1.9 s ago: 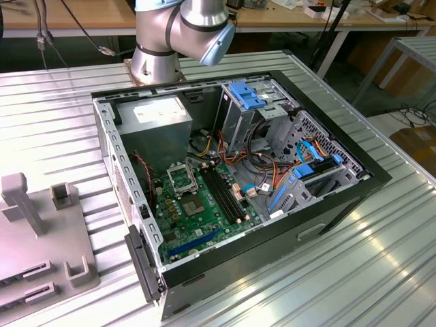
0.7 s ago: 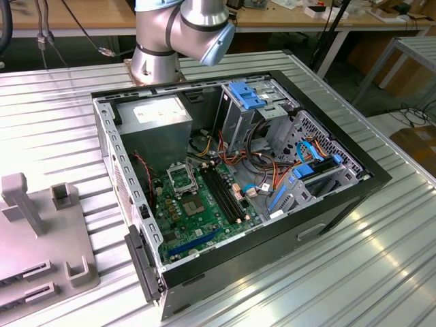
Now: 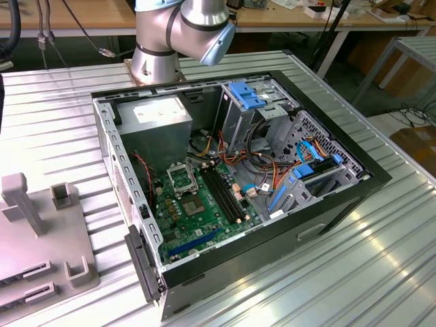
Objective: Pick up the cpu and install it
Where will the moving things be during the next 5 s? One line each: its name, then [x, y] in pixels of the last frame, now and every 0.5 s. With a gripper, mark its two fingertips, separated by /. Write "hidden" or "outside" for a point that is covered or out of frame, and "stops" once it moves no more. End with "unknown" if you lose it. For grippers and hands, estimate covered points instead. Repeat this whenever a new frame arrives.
gripper: outside outside outside outside [0, 160]/outside [7, 159]/outside [12, 158]/outside [16, 157]/outside [20, 156]/outside [24, 156]/outside [28, 155]/outside

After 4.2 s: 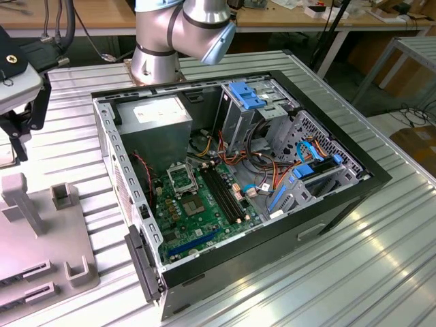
square silver CPU: [1, 157] [5, 156] [8, 155] [13, 154] [19, 153] [24, 152] [29, 151] [34, 150] [38, 149] stops
gripper: [21, 156]/outside [25, 155]/outside [29, 154]/outside [34, 153]/outside [41, 152]/[2, 160] [46, 151]/[7, 159] [50, 150]/[13, 158] [55, 149]/[17, 157] [59, 149]/[22, 156] stops

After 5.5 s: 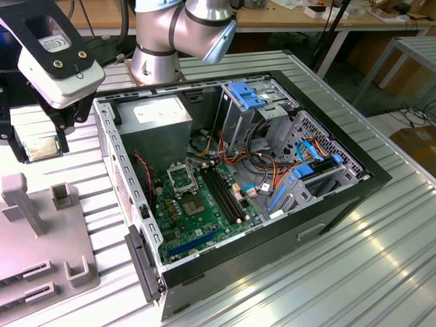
square silver CPU: [42, 149] [45, 148] [49, 147] [54, 146] [59, 145] [65, 144] [72, 143] [78, 141] [84, 140] [89, 140] [93, 139]
gripper: [62, 148]/[25, 156] [65, 147]/[29, 155] [69, 147]/[33, 154] [74, 146]/[38, 153] [78, 145]/[44, 152] [83, 144]/[49, 151] [90, 142]/[57, 149] [95, 142]/[62, 148] [101, 140]/[68, 147] [106, 139]/[74, 146] [108, 139]/[77, 146]

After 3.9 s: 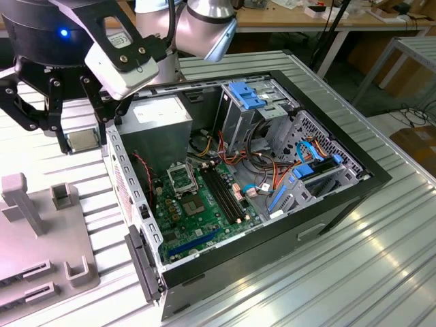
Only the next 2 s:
square silver CPU: [83, 140] [88, 140] [93, 139] [97, 138] [102, 138]
gripper: [99, 141]/[67, 147] [106, 139]/[74, 146] [108, 139]/[76, 146] [111, 139]/[80, 145] [116, 138]/[85, 144]

